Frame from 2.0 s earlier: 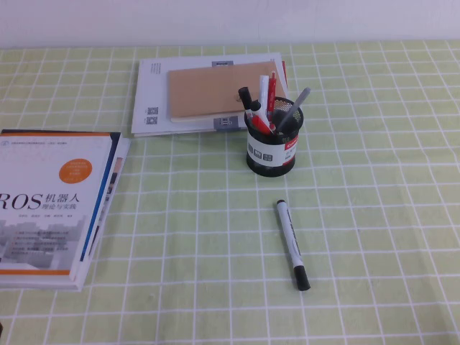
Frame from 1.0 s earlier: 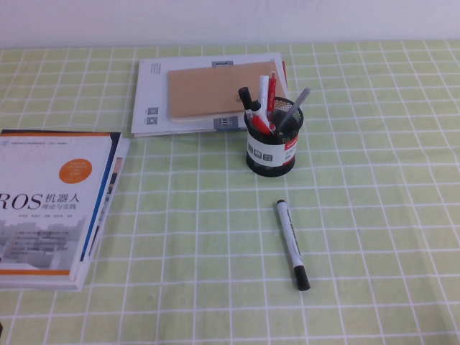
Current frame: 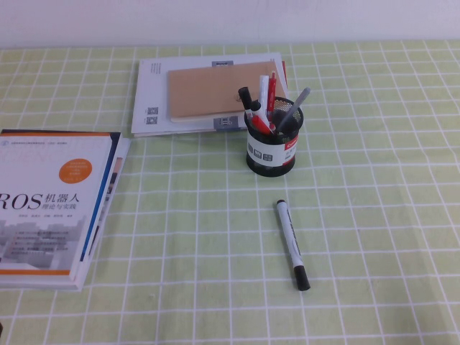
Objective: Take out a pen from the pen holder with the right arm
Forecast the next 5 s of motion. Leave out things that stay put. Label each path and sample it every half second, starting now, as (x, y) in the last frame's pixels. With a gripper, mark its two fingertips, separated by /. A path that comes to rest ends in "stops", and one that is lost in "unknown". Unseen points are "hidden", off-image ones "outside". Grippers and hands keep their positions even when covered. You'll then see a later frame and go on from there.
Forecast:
dark red pencil: (271, 142) (271, 142) (271, 142) (271, 142) (271, 142) (271, 142) (271, 142) (271, 142) (272, 142) (275, 127) (280, 91)
black robot gripper: outside outside outside (375, 211)/(384, 203) (302, 186)/(310, 180) (268, 160)/(291, 140) (262, 146)/(289, 121) (266, 133)/(287, 116) (266, 126)/(283, 113) (271, 108)/(282, 99) (281, 66)/(293, 59)

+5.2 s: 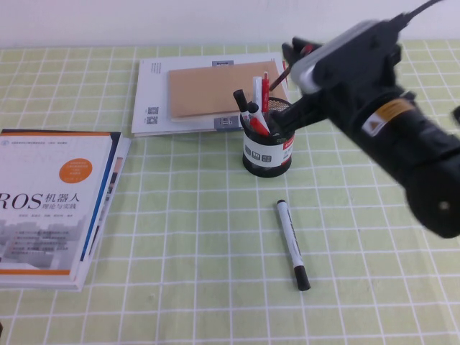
dark red pencil: (282, 76) (313, 142) (301, 238) (280, 254) (273, 250) (276, 245) (260, 247) (248, 249) stops
black robot gripper: (285, 50)/(297, 42) (310, 113)/(321, 104) (288, 196)/(302, 190) (263, 210)/(276, 205) (252, 208)/(265, 203) (252, 203)/(265, 200) (252, 202)/(285, 190) (282, 197)/(325, 190) (374, 219)/(404, 227) (434, 277)/(453, 287) outside

